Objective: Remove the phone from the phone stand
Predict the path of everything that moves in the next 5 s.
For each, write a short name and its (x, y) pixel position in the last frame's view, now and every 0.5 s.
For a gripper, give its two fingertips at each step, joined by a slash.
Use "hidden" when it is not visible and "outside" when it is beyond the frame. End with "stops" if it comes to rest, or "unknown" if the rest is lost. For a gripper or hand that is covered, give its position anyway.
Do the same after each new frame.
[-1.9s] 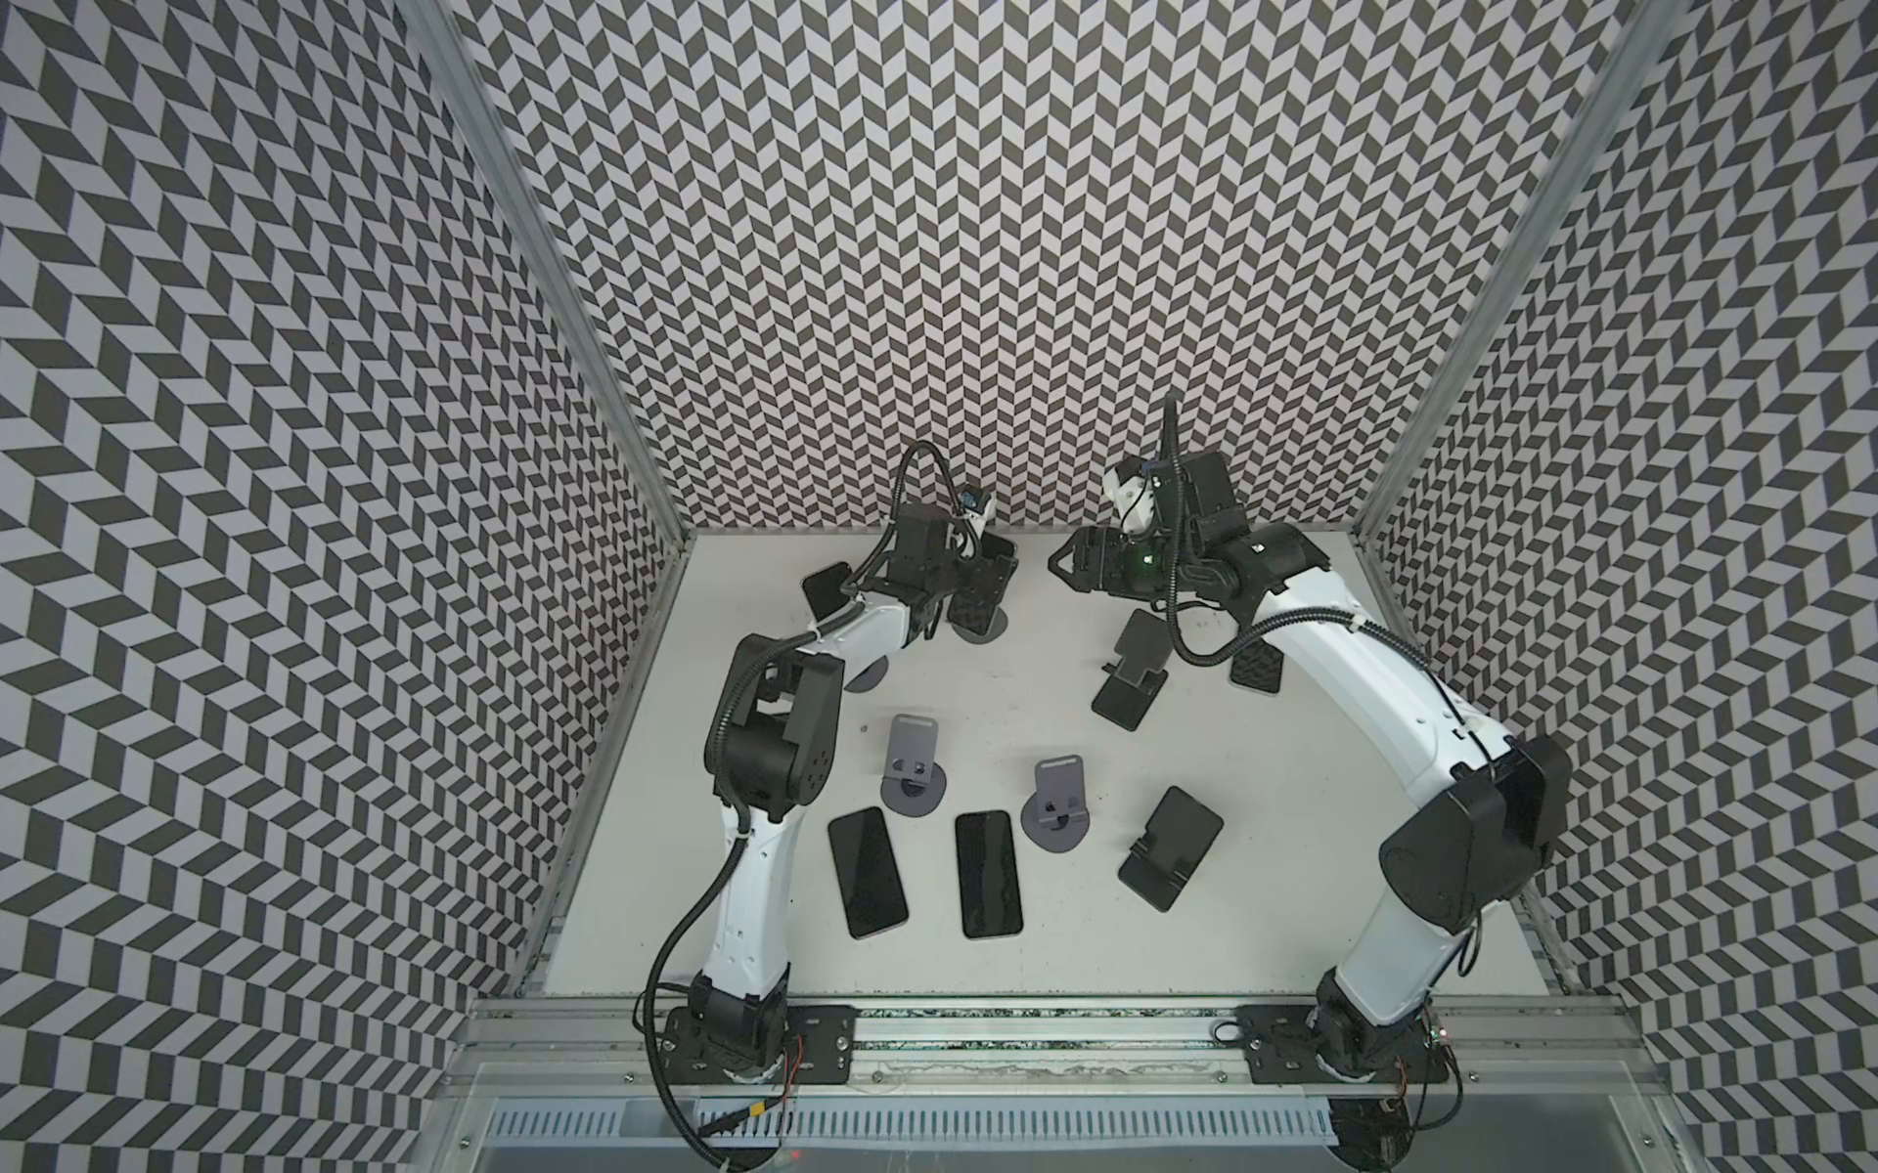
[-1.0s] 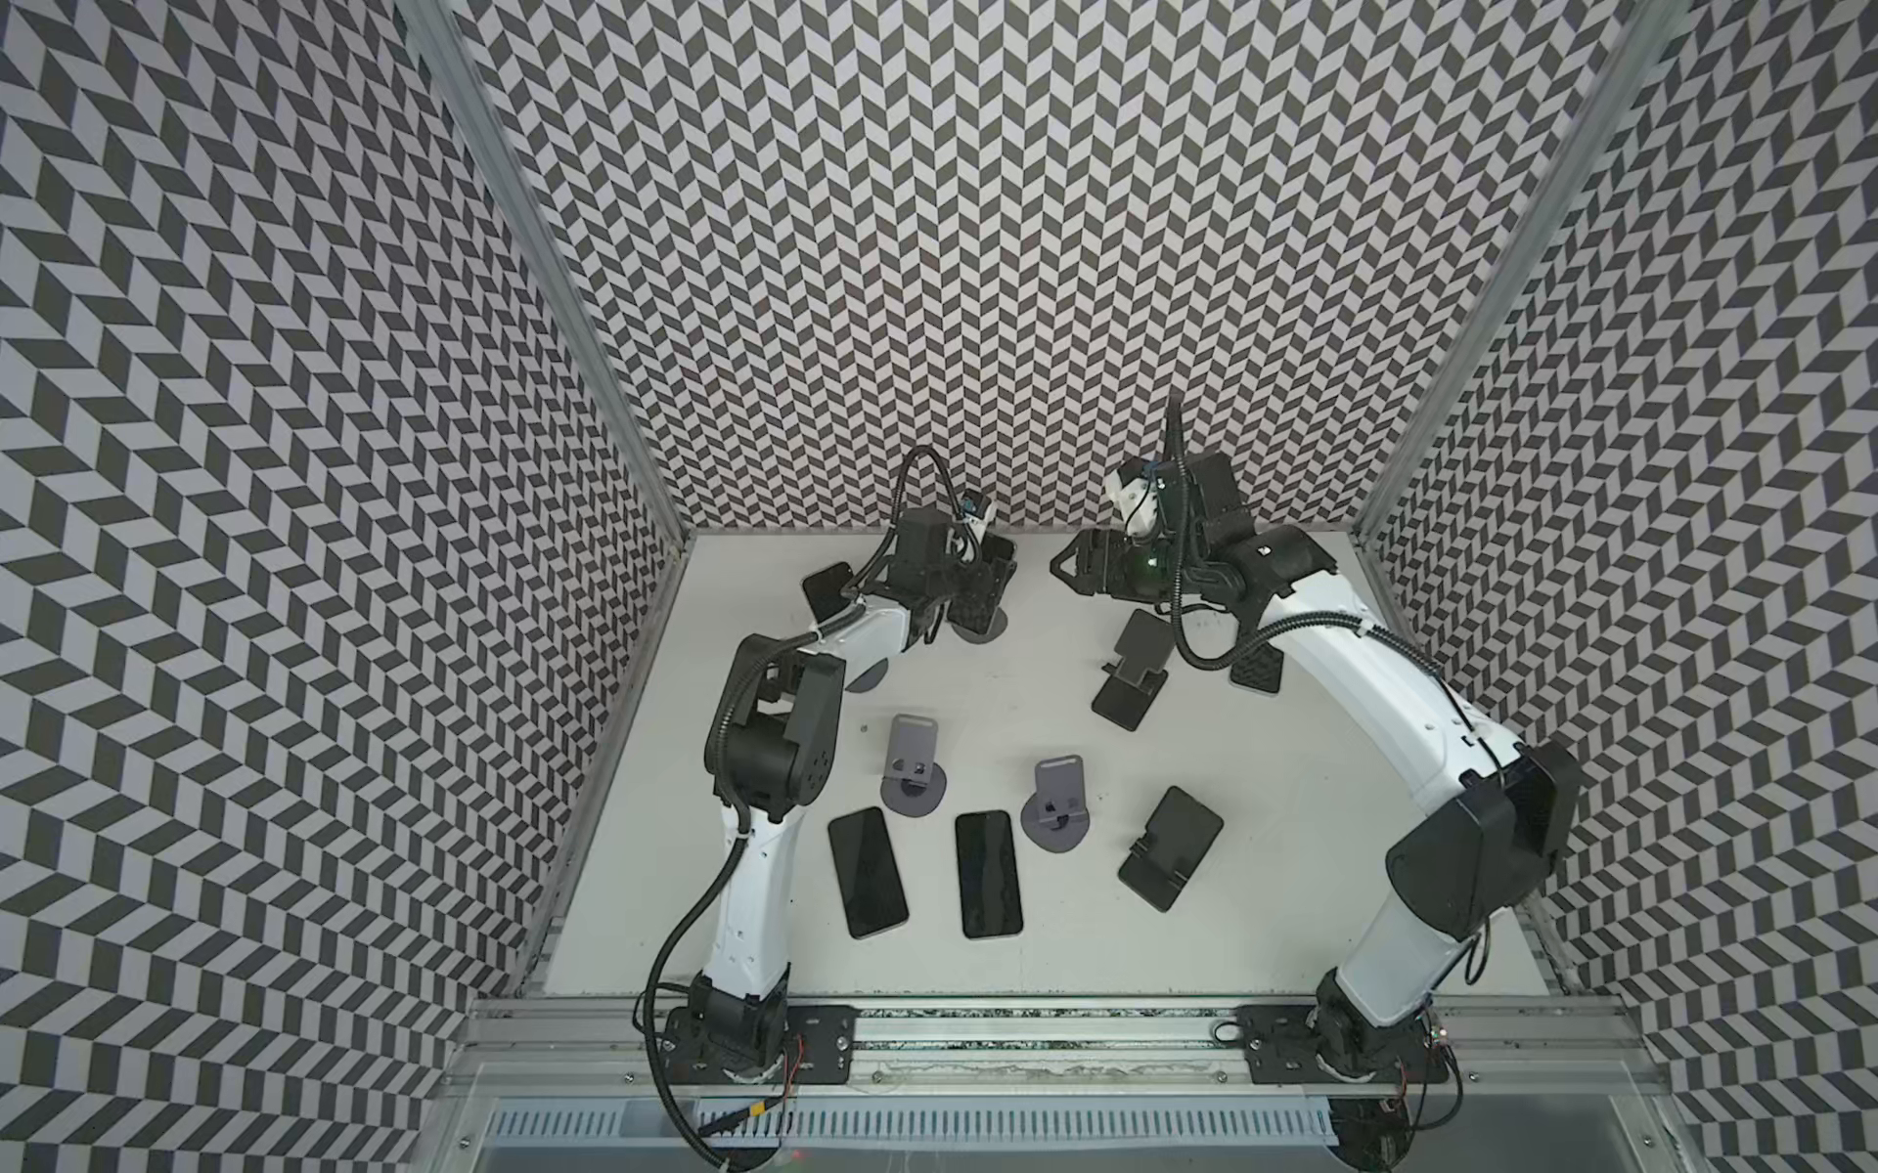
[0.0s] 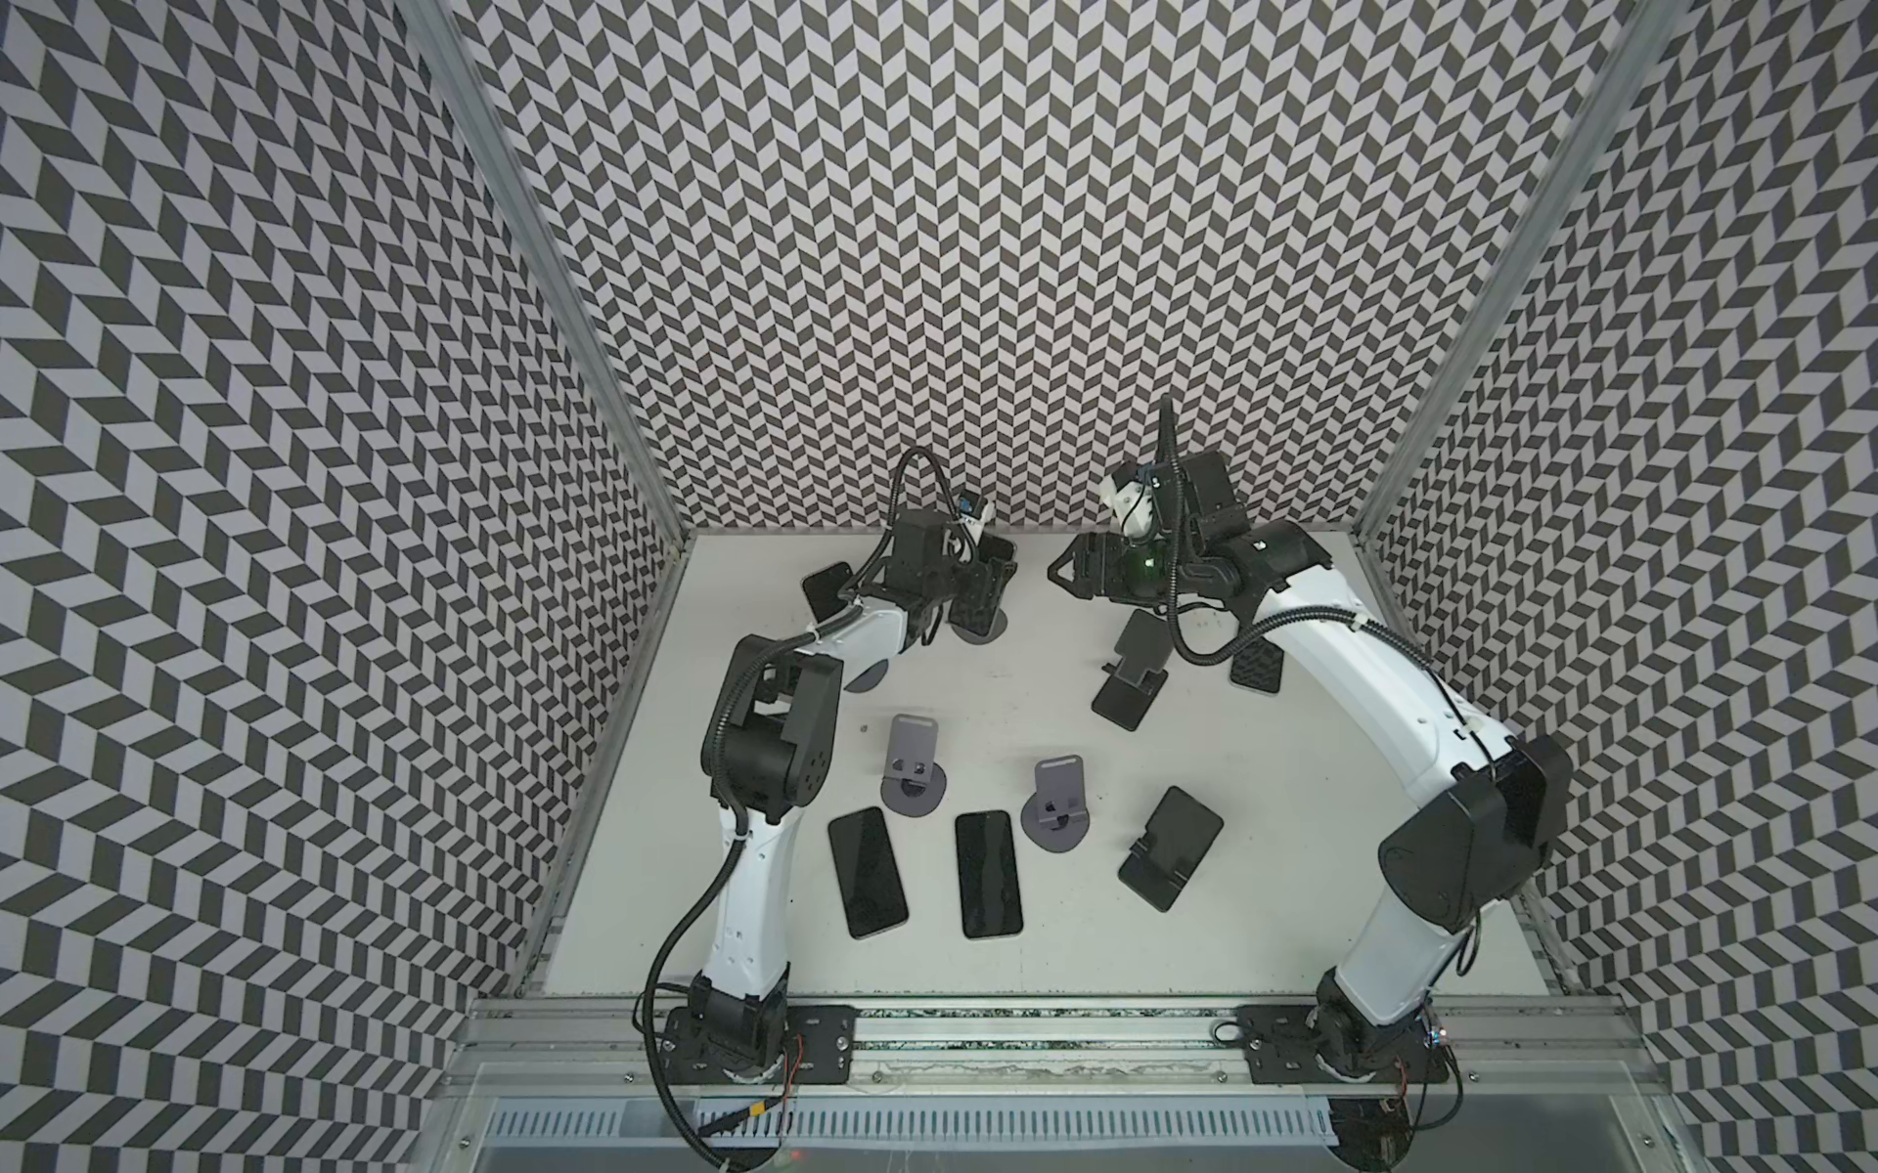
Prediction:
robot's left gripper: (977, 547)/(1014, 563) (977, 547)/(1014, 563) (976, 546)/(1012, 562) (976, 547)/(1012, 562) (975, 547)/(1011, 562) (975, 544)/(1011, 559) (975, 534)/(1012, 549) (976, 526)/(1013, 541) (974, 503)/(1012, 520) (969, 521)/(1008, 538) (980, 536)/(1018, 554)
robot's right gripper: (1049, 572)/(1092, 579) (1050, 580)/(1093, 586) (1049, 579)/(1092, 586) (1049, 578)/(1092, 584) (1048, 579)/(1091, 585) (1047, 583)/(1089, 590) (1042, 590)/(1084, 597) (1028, 590)/(1069, 597) (1021, 595)/(1061, 603) (1008, 602)/(1048, 609) (1025, 617)/(1067, 624)

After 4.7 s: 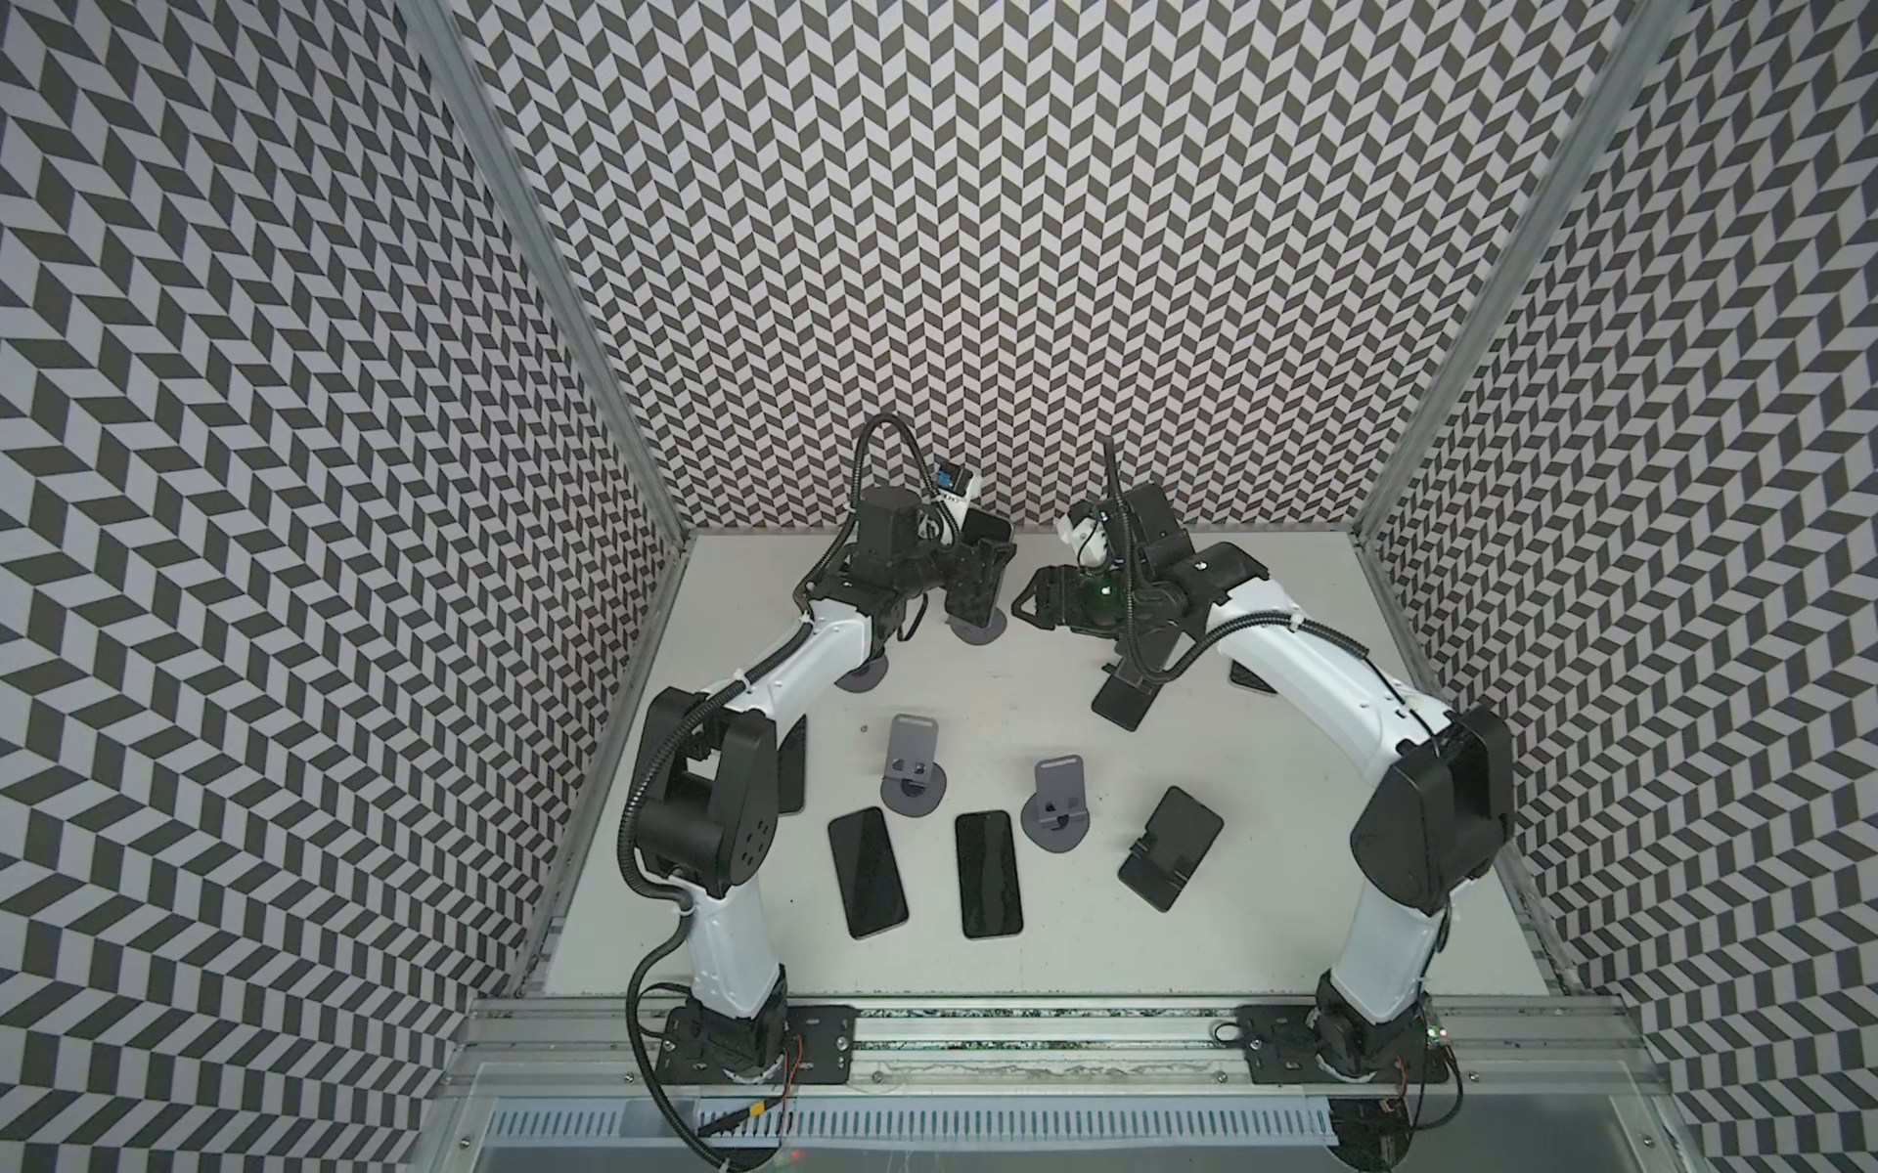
black smartphone: (977, 569) (986, 584) (998, 613) (995, 632) (990, 650) (986, 669) (1001, 689) stops
robot's left gripper: (973, 528)/(1012, 545) (984, 541)/(1023, 560) (991, 567)/(1033, 589) (989, 592)/(1031, 613) (985, 608)/(1027, 629) (982, 626)/(1024, 646) (998, 647)/(1038, 669) (994, 648)/(1035, 668) (1000, 651)/(1040, 672) stops
robot's right gripper: (1013, 608)/(1055, 615) (1024, 617)/(1066, 623) (1032, 645)/(1072, 650) (1034, 659)/(1073, 663) (1034, 653)/(1073, 656) (1034, 660)/(1073, 663) (1045, 667)/(1083, 669) (1051, 661)/(1091, 660) (1062, 644)/(1104, 642) stops

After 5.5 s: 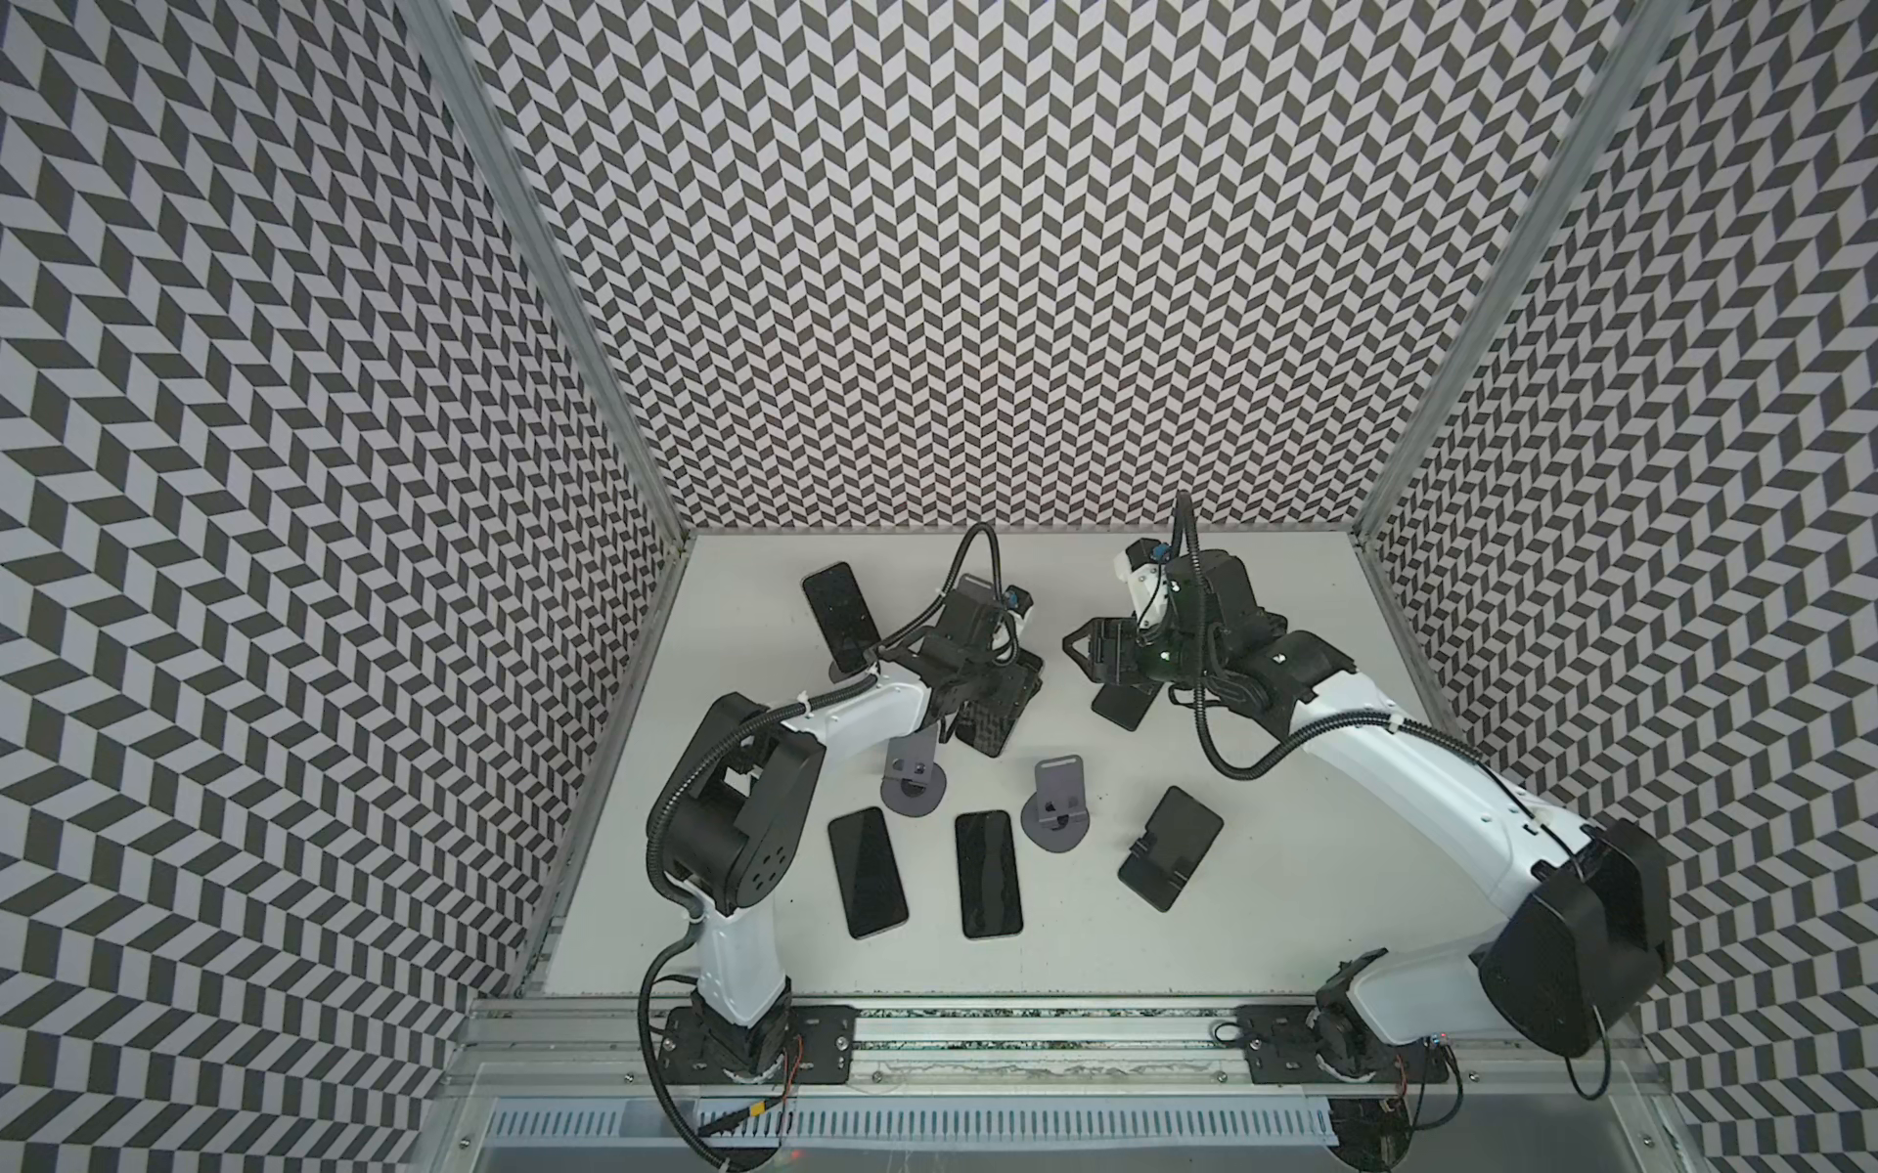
robot's left gripper: (997, 661)/(1036, 683) (998, 665)/(1036, 686) (998, 672)/(1036, 693) (999, 671)/(1037, 692) (999, 671)/(1037, 692) (1004, 669)/(1041, 690) (1004, 669)/(1042, 691) (1001, 663)/(1048, 689) (1005, 654)/(1052, 680) (1014, 615)/(1064, 641) (1015, 577)/(1068, 605)

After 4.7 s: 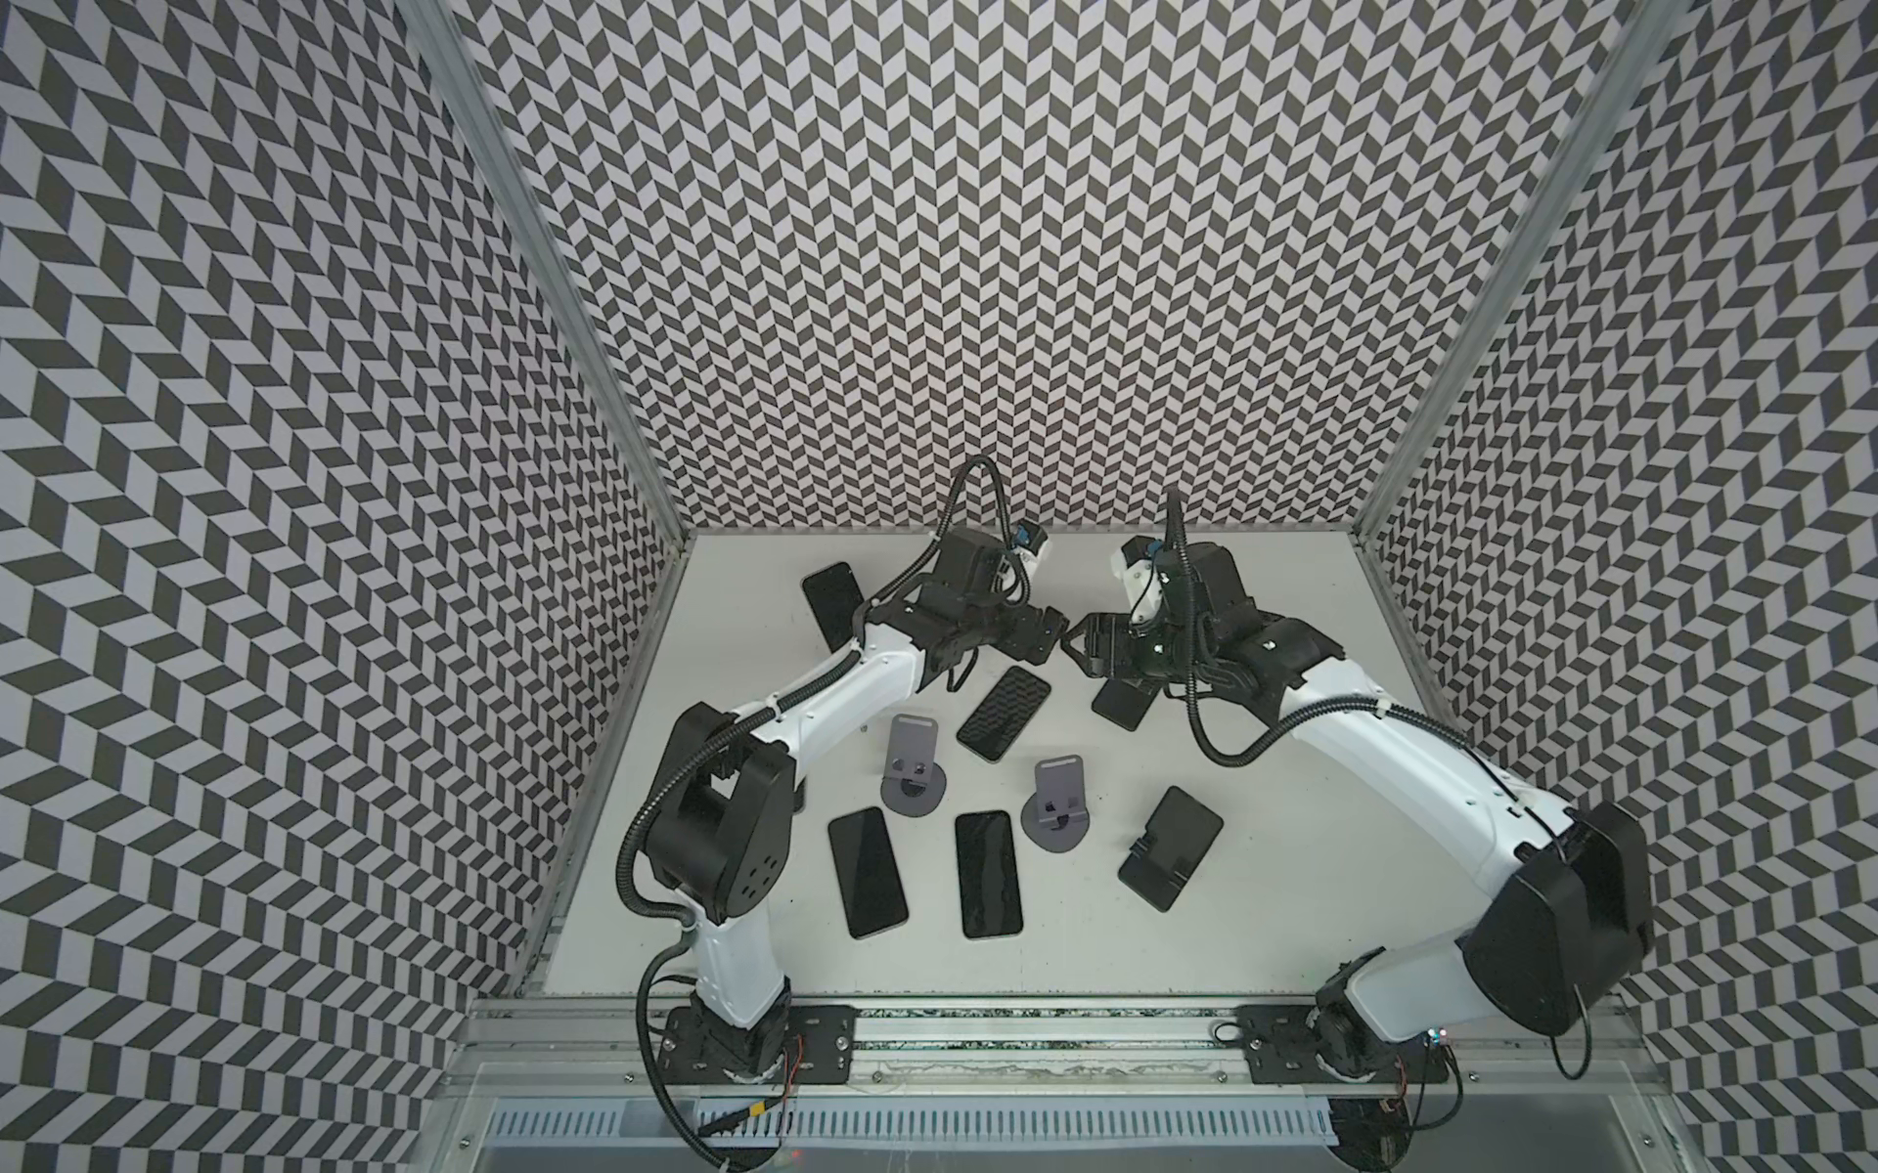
robot's left gripper: (1016, 596)/(1067, 624) (1002, 561)/(1059, 587) (905, 589)/(970, 599) (884, 572)/(953, 574) (840, 584)/(913, 580) (803, 604)/(884, 599) (774, 630)/(858, 623) (741, 632)/(826, 618) (779, 624)/(854, 610) (791, 604)/(862, 587) (790, 587)/(859, 570)
robot's right gripper: (1062, 642)/(1104, 643) (1073, 610)/(1112, 611) (1061, 552)/(1098, 553) (1020, 570)/(1058, 565) (957, 533)/(995, 523) (927, 534)/(966, 519) (908, 539)/(947, 519) (918, 576)/(958, 560) (952, 584)/(995, 568) (964, 596)/(1008, 574) (974, 598)/(1019, 573)

